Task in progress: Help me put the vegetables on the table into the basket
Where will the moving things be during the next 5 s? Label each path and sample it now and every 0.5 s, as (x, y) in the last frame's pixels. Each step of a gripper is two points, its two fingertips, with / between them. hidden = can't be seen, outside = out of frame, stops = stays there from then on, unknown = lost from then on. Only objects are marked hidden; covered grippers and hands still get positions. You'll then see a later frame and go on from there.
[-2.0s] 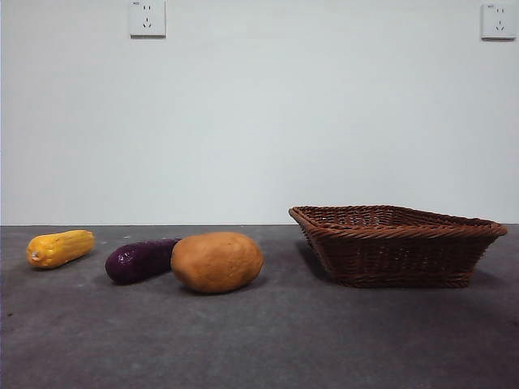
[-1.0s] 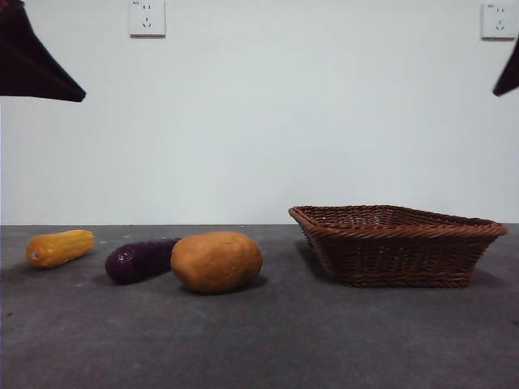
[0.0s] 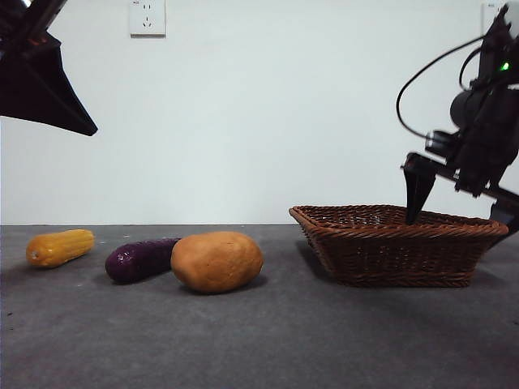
brown wicker basket: (398, 246) (405, 206) (421, 142) (428, 122) (404, 135) (370, 130) (412, 137) (468, 144) (466, 145) (440, 141) (365, 128)
yellow corn cob: (60, 249) (60, 249) (60, 249) (58, 249) (213, 123) (288, 125) (348, 157) hidden hidden hidden hidden
orange-brown potato: (217, 262) (217, 262) (217, 262) (217, 262) (217, 262) (217, 262) (217, 262) (217, 262) (217, 262) (255, 199) (311, 103)
left gripper: (91, 135)/(96, 130) (23, 187)/(50, 181) (26, 239)/(90, 232) (32, 245)/(63, 252) (183, 127)/(217, 113) (227, 108)/(267, 87) (172, 68)/(231, 33) (193, 215)/(237, 209) (206, 253)/(251, 259) (242, 191)/(288, 188) (294, 101)/(345, 87)
right gripper: (409, 224)/(483, 250) (433, 187)/(454, 193) (455, 129)/(465, 132) (460, 108)/(469, 111) (430, 114)/(440, 116) (394, 110)/(404, 111) (437, 118)/(447, 120) (498, 123)/(508, 125) (499, 123)/(508, 125) (472, 119)/(481, 120) (393, 106)/(403, 108)

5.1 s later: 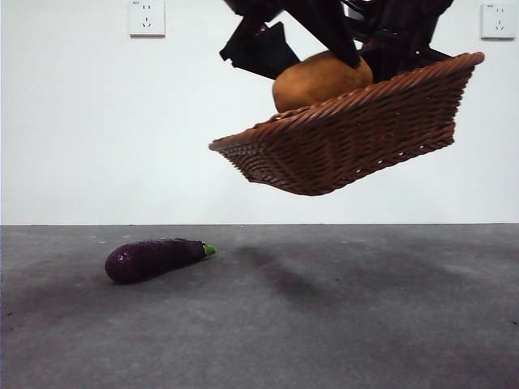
brown wicker basket: (349, 126) (375, 126) (409, 132) (424, 134) (426, 134) (402, 133) (346, 130) (372, 135) (389, 168) (401, 234) (402, 244)
orange-brown potato: (323, 83) (355, 113) (389, 137) (401, 139) (402, 139) (378, 137) (322, 131) (347, 136) hidden (378, 241) (378, 241)
purple eggplant: (157, 259) (157, 259) (157, 259) (157, 259) (165, 259) (231, 105) (271, 115) (298, 121) (349, 132) hidden hidden
left gripper: (305, 83)/(357, 66) (246, 101)/(302, 95) (171, 160)/(230, 159) (136, 245)/(198, 249) (156, 254)/(182, 259) (211, 104)/(248, 94) (254, 132)/(314, 96) (236, 65)/(290, 18) (163, 41)/(179, 32) outside outside
right gripper: (377, 104)/(387, 105) (403, 107)/(413, 108) (436, 113)/(446, 115) (451, 116)/(461, 117) (453, 116)/(462, 118) (427, 114)/(437, 116) (364, 108)/(373, 110) (391, 115)/(400, 116) (414, 164)/(425, 167) (419, 221)/(440, 229) outside

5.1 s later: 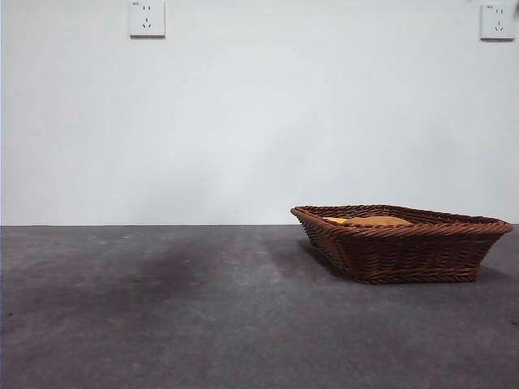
right gripper: outside outside outside (509, 8)/(514, 11) (501, 11)/(506, 13) (489, 14)/(494, 17) (488, 14)/(492, 16) (488, 14)/(493, 16) outside outside outside

